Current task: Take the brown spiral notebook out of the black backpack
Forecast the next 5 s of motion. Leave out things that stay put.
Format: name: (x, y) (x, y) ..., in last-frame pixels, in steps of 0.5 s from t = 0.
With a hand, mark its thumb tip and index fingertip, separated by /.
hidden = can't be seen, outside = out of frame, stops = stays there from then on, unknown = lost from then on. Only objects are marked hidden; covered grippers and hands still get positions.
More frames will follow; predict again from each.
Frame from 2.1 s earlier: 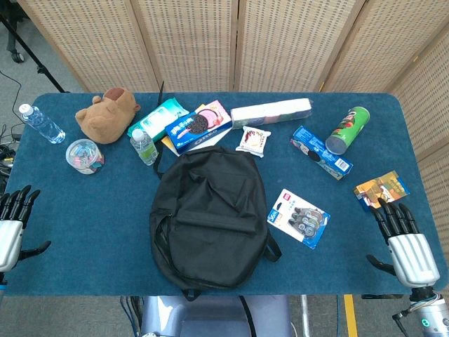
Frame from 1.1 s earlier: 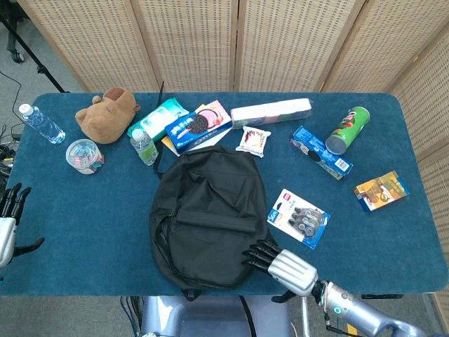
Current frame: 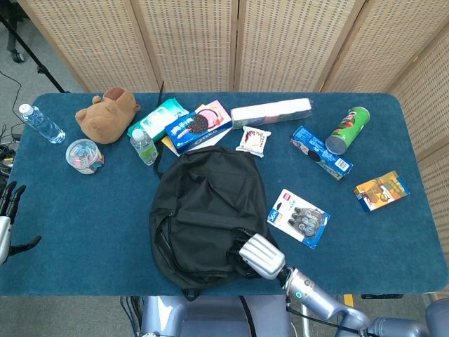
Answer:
brown spiral notebook: hidden hidden hidden (218, 218) (217, 217) (217, 217) (217, 216) (217, 215) (218, 214) (219, 211) (219, 208)
left robot hand: (41, 237)/(25, 185) (45, 237)/(32, 186) (88, 243)/(87, 193) (136, 256)/(147, 207) (165, 269)/(185, 225) (181, 270)/(204, 230) (199, 256)/(218, 221) (209, 247)/(227, 217) (217, 242)/(233, 214) (221, 235)/(234, 211) (219, 227)/(231, 208)
right robot hand: (243, 274)/(228, 253) (237, 260)/(227, 237) (240, 231)/(230, 210) (242, 211)/(234, 195) (241, 206)/(234, 190) (241, 203)/(234, 187) (242, 202)/(235, 185) (243, 201)/(236, 184) (245, 200)/(238, 183) (250, 199)/(243, 182) (254, 197)/(247, 180)

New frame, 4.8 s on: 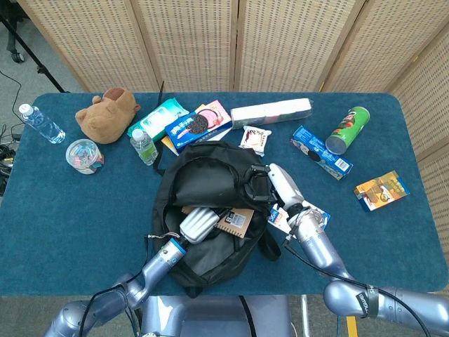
brown spiral notebook: (220, 210) (217, 207) (214, 207) (211, 212) (211, 210) (209, 206) (198, 197) (176, 180) (146, 167) (103, 166) (89, 185)
left robot hand: (220, 230)/(232, 209) (217, 225)/(229, 208) (214, 226)/(229, 210) (200, 232)/(218, 214) (198, 229)/(215, 210) (186, 212)/(201, 198) (170, 194)/(183, 183) (150, 179)/(155, 170) (120, 168)/(125, 158) (77, 170)/(87, 157) (68, 182)/(73, 171)
right robot hand: (253, 198)/(246, 181) (256, 196)/(249, 179) (261, 191)/(253, 176) (262, 190)/(254, 176) (265, 190)/(257, 175) (266, 193)/(260, 179) (266, 199)/(260, 186) (267, 203)/(261, 191) (269, 205)/(263, 193) (268, 207)/(262, 195) (266, 210)/(261, 198)

